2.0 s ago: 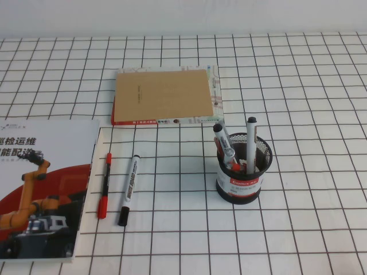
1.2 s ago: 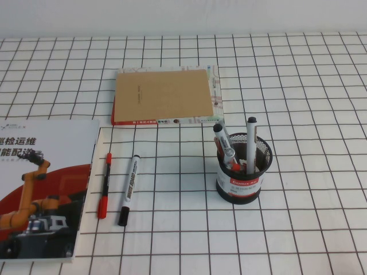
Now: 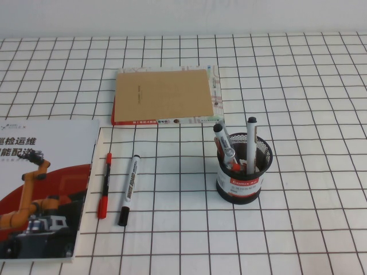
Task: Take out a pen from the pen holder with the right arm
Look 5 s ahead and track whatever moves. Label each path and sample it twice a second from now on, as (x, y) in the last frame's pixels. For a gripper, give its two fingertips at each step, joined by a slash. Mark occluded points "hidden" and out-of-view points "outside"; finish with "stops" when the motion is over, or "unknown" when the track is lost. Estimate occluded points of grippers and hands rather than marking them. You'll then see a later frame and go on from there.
white marker with black cap: (251, 155) (251, 155) (251, 155) (251, 155) (251, 155) (251, 155) (252, 155) (252, 154) (254, 150) (266, 121) (222, 153)
black robot gripper: outside outside (344, 193)/(346, 181) (257, 161)/(257, 140) (244, 139)/(247, 112) (236, 143)/(244, 117) (230, 143)/(237, 118) (228, 138)/(238, 114) (228, 129)/(245, 106) (243, 92)/(253, 59) (181, 98)/(208, 72)

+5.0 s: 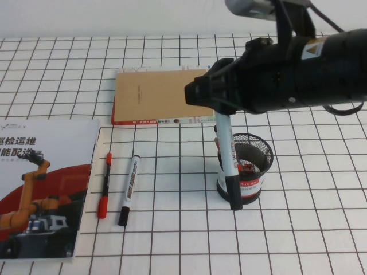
white marker with black cap: (228, 152) (160, 173) (149, 180) (152, 187) (155, 193) (155, 200) (143, 204) stops
black robot gripper: (187, 96)/(214, 68) (115, 115)/(131, 122) (108, 129)/(129, 137) (113, 138)/(134, 144) (118, 146)/(139, 152) (121, 146)/(143, 151) (118, 112)/(139, 119) (180, 68)/(208, 70) (295, 141)/(304, 127) outside outside

